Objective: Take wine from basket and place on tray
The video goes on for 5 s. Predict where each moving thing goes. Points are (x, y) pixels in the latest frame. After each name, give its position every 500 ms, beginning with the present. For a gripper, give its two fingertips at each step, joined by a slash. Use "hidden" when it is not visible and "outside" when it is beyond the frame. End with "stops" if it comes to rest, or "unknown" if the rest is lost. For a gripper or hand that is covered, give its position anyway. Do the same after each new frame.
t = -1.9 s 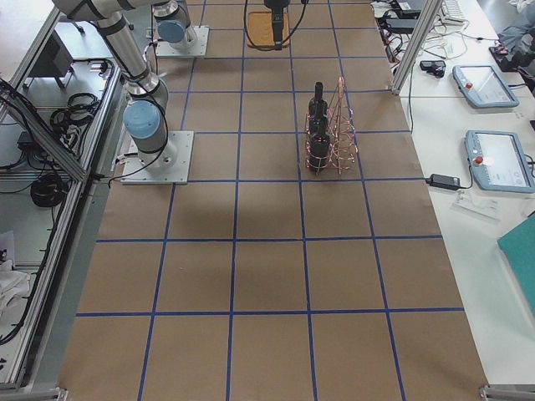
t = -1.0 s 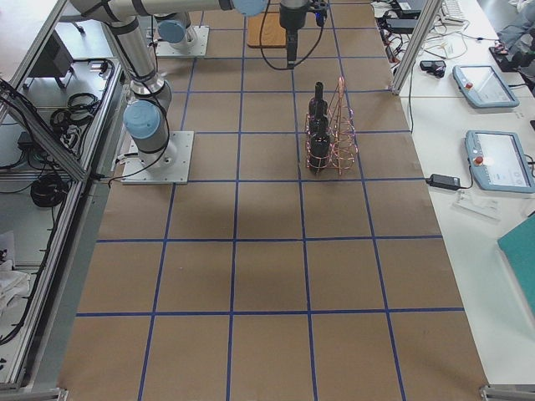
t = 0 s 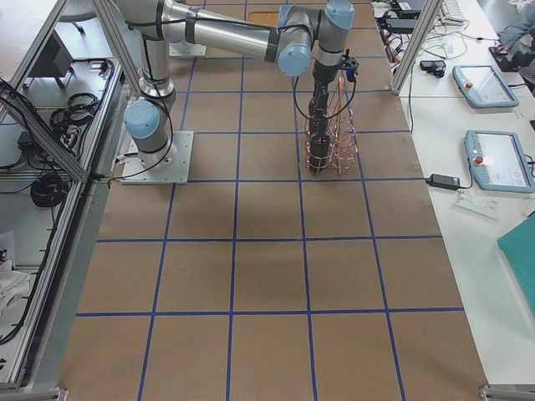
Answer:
dark wine bottle: (318, 129) (317, 119) (316, 109) (305, 94) (284, 77) (267, 63) (258, 58) (255, 56) stops
robot's right gripper: (317, 99)/(319, 114) (320, 106)/(321, 112) (323, 92)/(323, 98) (303, 59)/(304, 65) (278, 45)/(278, 49) (268, 34)/(267, 38) (257, 34)/(256, 38) (255, 35)/(253, 40) (254, 34)/(252, 38) (260, 28)/(257, 36) (275, 21)/(273, 35)

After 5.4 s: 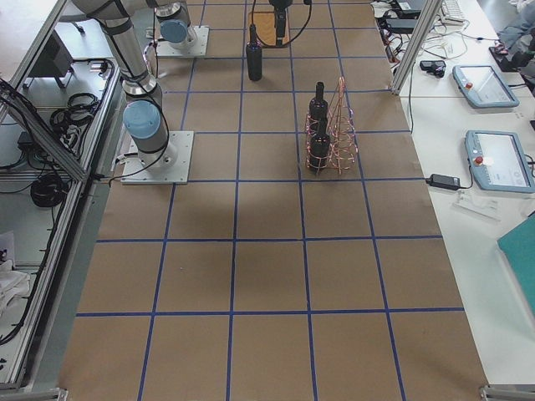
dark wine bottle: (254, 55) (254, 55) (254, 55) (254, 55) (254, 55) (254, 55) (254, 55) (259, 48) (264, 40) (269, 32) (269, 22)
robot's left gripper: outside outside/(259, 3) (255, 10)/(248, 20) (252, 22)/(245, 32) (254, 28)/(247, 37) (256, 32)/(248, 41) (256, 35)/(250, 42) (255, 37)/(251, 42) (256, 36)/(253, 40) (269, 11)/(267, 15) outside
robot's right gripper: (278, 30)/(279, 46) (282, 34)/(284, 51) (281, 33)/(283, 49) (283, 32)/(285, 49) (283, 32)/(286, 49) (286, 34)/(290, 49) (286, 34)/(290, 49) (285, 34)/(287, 49) stops

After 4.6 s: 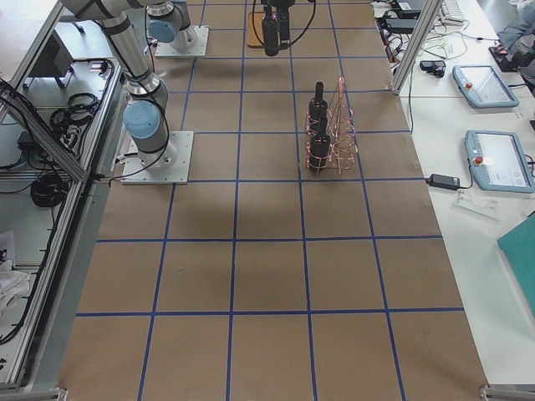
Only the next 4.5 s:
dark wine bottle: (270, 31) (269, 20) (268, 10) stops
robot's left gripper: (271, 7)/(269, 11) outside outside outside outside outside outside outside outside outside

